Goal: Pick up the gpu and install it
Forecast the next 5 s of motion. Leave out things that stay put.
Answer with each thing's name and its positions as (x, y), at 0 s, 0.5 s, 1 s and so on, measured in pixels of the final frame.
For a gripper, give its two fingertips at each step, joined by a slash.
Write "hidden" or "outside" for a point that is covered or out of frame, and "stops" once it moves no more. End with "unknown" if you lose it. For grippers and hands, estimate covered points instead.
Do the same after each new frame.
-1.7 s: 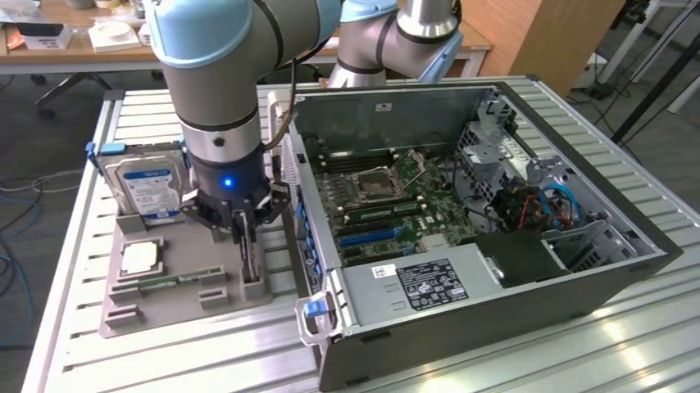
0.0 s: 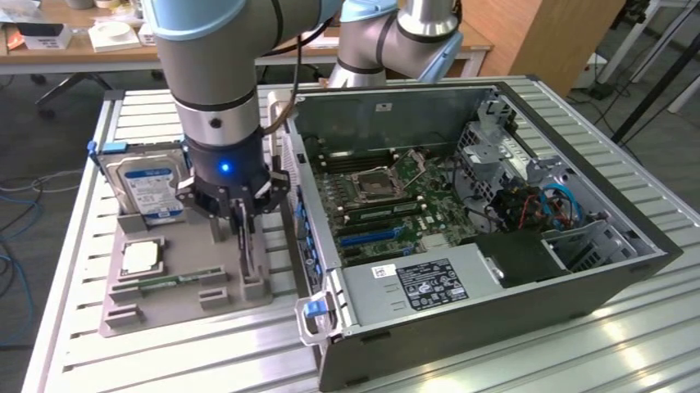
graphics card: (245, 233) (245, 232) (244, 231) (244, 231) (244, 230) (243, 228) (243, 227) (243, 225) (242, 219) (241, 213) (240, 206)
gripper: (252, 229)/(239, 230) (252, 226)/(238, 228) (252, 226)/(238, 227) (251, 226)/(239, 227) (251, 226)/(239, 227) (251, 226)/(238, 227) (251, 224)/(238, 225) (250, 221)/(238, 223) (250, 216)/(237, 218) (249, 210)/(235, 212) (248, 204)/(234, 206)

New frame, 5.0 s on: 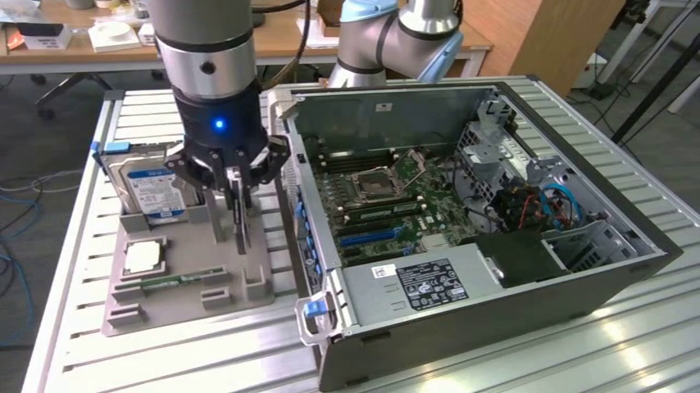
graphics card: (240, 206) (238, 200) (237, 193) (236, 187) (235, 180) (234, 169) (232, 158) (231, 147) (229, 136) (227, 127) (226, 121)
gripper: (248, 204)/(234, 206) (247, 198)/(233, 200) (246, 193)/(232, 194) (246, 187)/(231, 189) (245, 180)/(230, 181) (243, 170)/(228, 171) (242, 159)/(226, 160) (240, 148)/(224, 150) (239, 139)/(223, 141) (238, 132)/(221, 133) (237, 124)/(220, 126)

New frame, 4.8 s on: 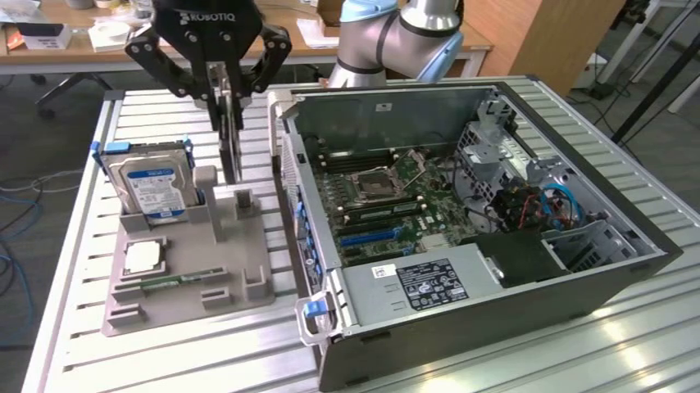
graphics card: (226, 122) (226, 120) (228, 118) (233, 117) (242, 116) (254, 116) (266, 115) (280, 114) (295, 114) (314, 112) (332, 111)
gripper: (238, 127)/(221, 128) (237, 123)/(220, 125) (237, 123)/(220, 124) (242, 123)/(225, 124) (250, 122)/(233, 123) (259, 121)/(242, 123) (270, 121)/(254, 122) (284, 119)/(268, 121) (299, 118)/(283, 119) (315, 117)/(300, 118) (334, 115)/(319, 116)

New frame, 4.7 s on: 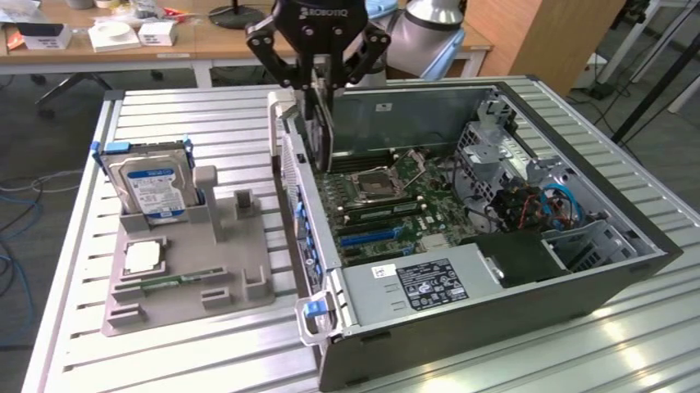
graphics card: (322, 111) (340, 110) (359, 110) (377, 109) (394, 108) (408, 108) (421, 107) (429, 107) stops
gripper: (323, 116)/(307, 117) (341, 115)/(326, 116) (359, 113)/(345, 114) (377, 111)/(363, 112) (395, 110)/(381, 111) (411, 109)/(398, 110) (426, 107)/(414, 108) (432, 107)/(420, 108) stops

